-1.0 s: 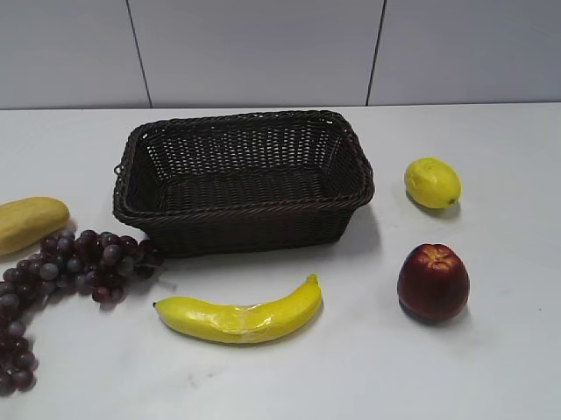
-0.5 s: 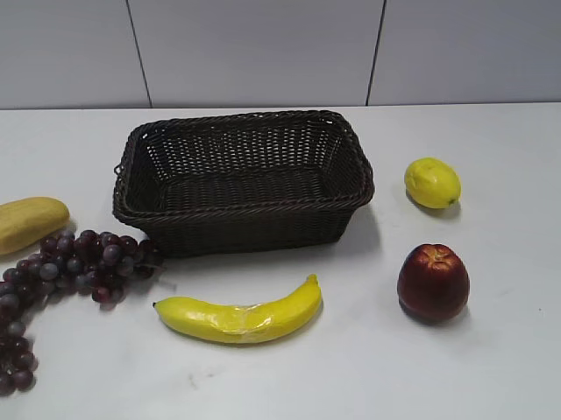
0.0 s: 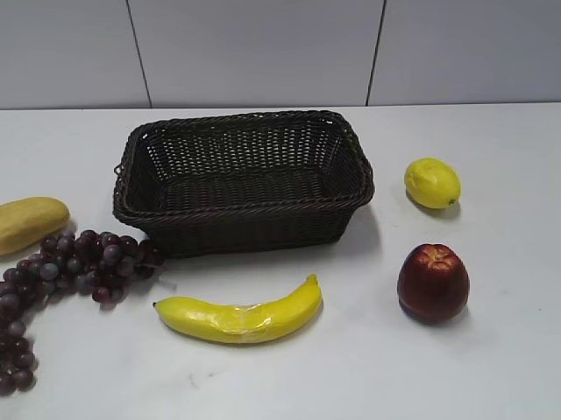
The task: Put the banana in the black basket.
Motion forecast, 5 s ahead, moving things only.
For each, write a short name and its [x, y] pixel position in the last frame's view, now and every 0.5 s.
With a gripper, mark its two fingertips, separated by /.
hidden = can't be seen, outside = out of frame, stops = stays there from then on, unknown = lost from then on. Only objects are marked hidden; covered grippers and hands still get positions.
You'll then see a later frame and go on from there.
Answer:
yellow banana: [241, 318] [241, 318] [241, 318] [241, 318] [241, 318] [241, 318] [243, 313] [229, 280] [243, 124] [266, 121] [266, 178]
robot's left gripper: outside outside outside [145, 240]/[154, 303] [223, 310]/[208, 369] [260, 299]/[248, 352] [248, 305]/[236, 353] [232, 303]/[221, 341] [247, 116]/[240, 155] [269, 118]/[263, 152] [267, 125]/[264, 173]

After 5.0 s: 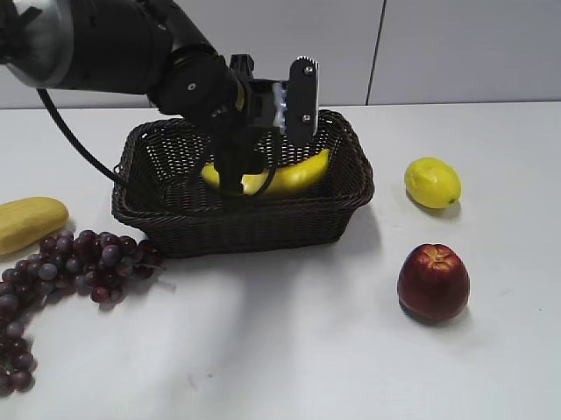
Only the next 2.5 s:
yellow banana: [266, 178] [251, 194] stops
robot's left gripper: [267, 125]/[264, 173] [208, 130]/[213, 176] [16, 125]/[57, 158] outside outside outside

